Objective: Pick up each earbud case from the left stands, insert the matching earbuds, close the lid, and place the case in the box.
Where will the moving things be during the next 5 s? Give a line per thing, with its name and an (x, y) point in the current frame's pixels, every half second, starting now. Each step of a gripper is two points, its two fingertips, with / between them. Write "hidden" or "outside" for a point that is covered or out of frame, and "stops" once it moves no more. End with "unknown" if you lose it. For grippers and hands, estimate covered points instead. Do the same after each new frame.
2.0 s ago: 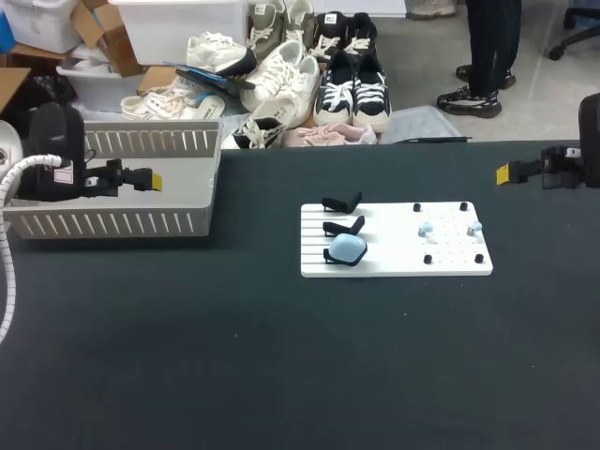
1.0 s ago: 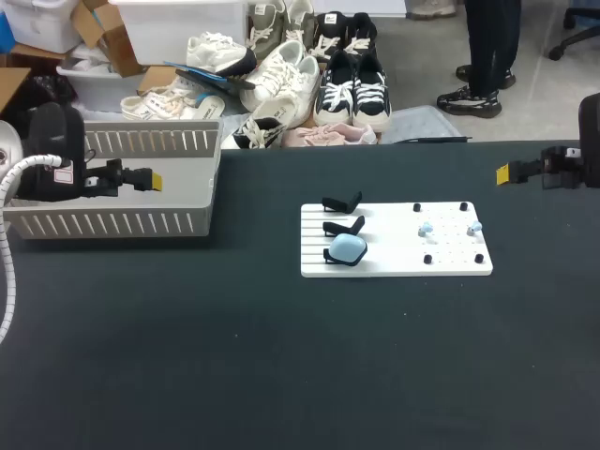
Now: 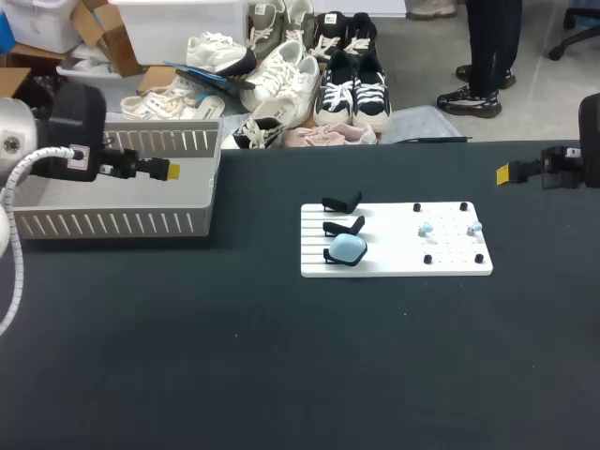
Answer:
robot's left gripper: (135, 164)/(174, 172) (189, 157)/(213, 186) (236, 170)/(245, 210) (269, 180)/(275, 223) (297, 198)/(300, 243) (315, 212)/(319, 257) (326, 220)/(330, 266) (331, 224)/(336, 269) (337, 226)/(343, 267) (339, 232)/(344, 265) (341, 235)/(345, 260)

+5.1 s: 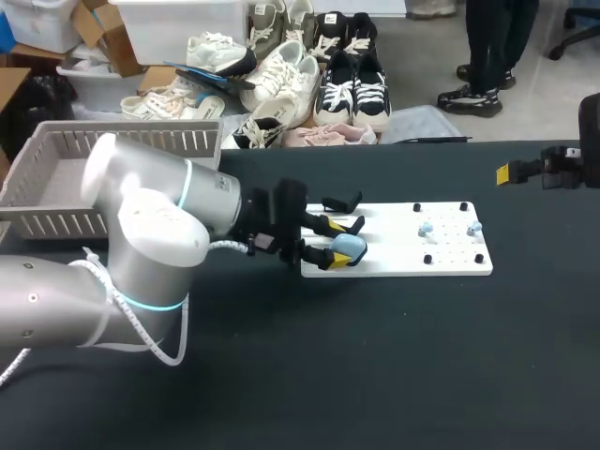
light blue earbud case: (347, 248) (348, 247) (348, 247) (348, 247) (348, 247) (348, 247) (348, 247) (345, 237) (347, 218) (361, 201) (376, 195)
robot's left gripper: (342, 235)/(346, 260) (343, 237)/(347, 261) (342, 240)/(345, 259) (341, 241)/(344, 259) (341, 242)/(344, 259) (340, 245)/(343, 259) (341, 246)/(343, 257) (338, 236)/(340, 247) (339, 217)/(341, 229) (355, 196)/(359, 208) (372, 193)/(374, 205)
robot's right gripper: (501, 178)/(543, 181) (501, 178)/(543, 181) (501, 178)/(543, 181) (501, 178)/(543, 181) (501, 178)/(543, 181) (501, 178)/(543, 181) (501, 178)/(543, 181) (501, 178)/(543, 181) (501, 178)/(543, 181) (465, 191)/(505, 184) (429, 209)/(467, 198)

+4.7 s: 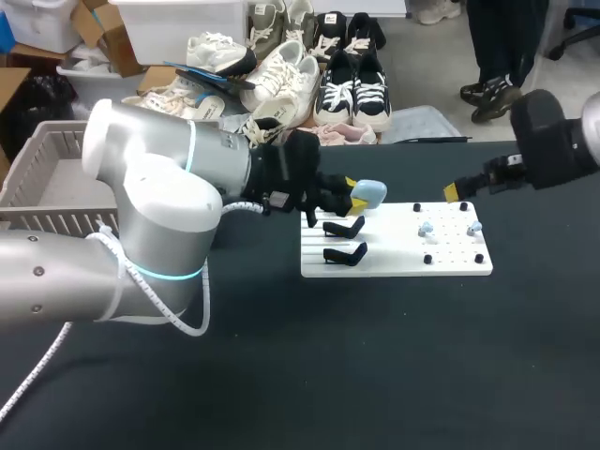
light blue earbud case: (367, 194) (382, 196) (391, 201) (395, 206) (396, 209) (395, 213) (386, 178) (384, 183) (385, 188) (380, 190) (379, 191)
robot's left gripper: (361, 193)/(364, 205) (377, 194)/(379, 206) (384, 199)/(386, 212) (388, 203)/(390, 216) (390, 209)/(391, 222) (389, 213)/(390, 227) (381, 180)/(384, 192) (379, 182)/(383, 193) (381, 191)/(384, 204) (374, 193)/(378, 205) (374, 193)/(378, 205)
robot's right gripper: (450, 196)/(489, 187) (418, 213)/(454, 201) (410, 214)/(445, 203) (411, 216)/(444, 205) (414, 214)/(447, 205) (427, 202)/(462, 193) (463, 207)/(504, 203) (482, 208)/(528, 205) (483, 209)/(530, 205) (480, 210)/(528, 205) (493, 207)/(541, 194)

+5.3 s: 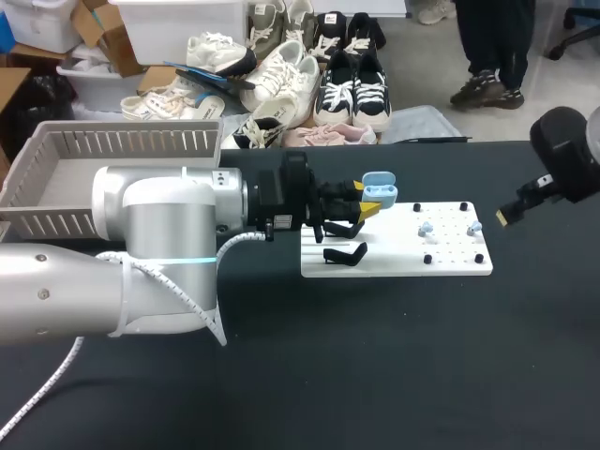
robot's right gripper: (504, 218)/(548, 196) (499, 232)/(535, 201) (483, 232)/(517, 205) (470, 237)/(507, 212) (471, 238)/(504, 216) (473, 234)/(497, 221) (473, 233)/(492, 222) (469, 234)/(489, 225) stops

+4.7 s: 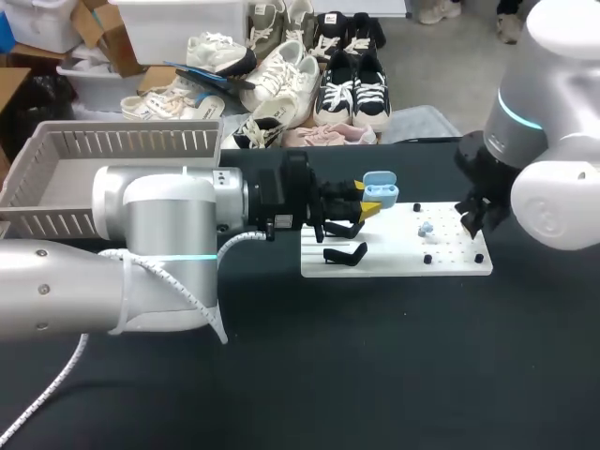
light blue earbud: hidden hidden hidden hidden hidden hidden hidden hidden hidden (484, 217) (469, 205)
robot's right gripper: (472, 233)/(487, 226) (474, 231)/(486, 225) (474, 231)/(485, 227) (474, 231)/(482, 228) (474, 226)/(481, 223) (479, 220)/(486, 217) (482, 221)/(489, 218) (483, 219)/(491, 217) (494, 221)/(504, 222) (488, 225)/(499, 227) (466, 210)/(477, 213)

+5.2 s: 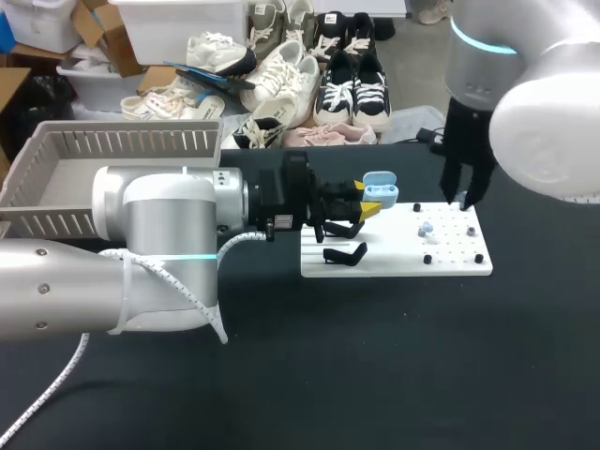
light blue earbud: (461, 199) (427, 178) (398, 173) (389, 178) stops
robot's right gripper: (457, 202)/(466, 205) (424, 181)/(433, 184) (396, 175)/(405, 178) (386, 179)/(395, 182) (383, 184)/(392, 187) stops

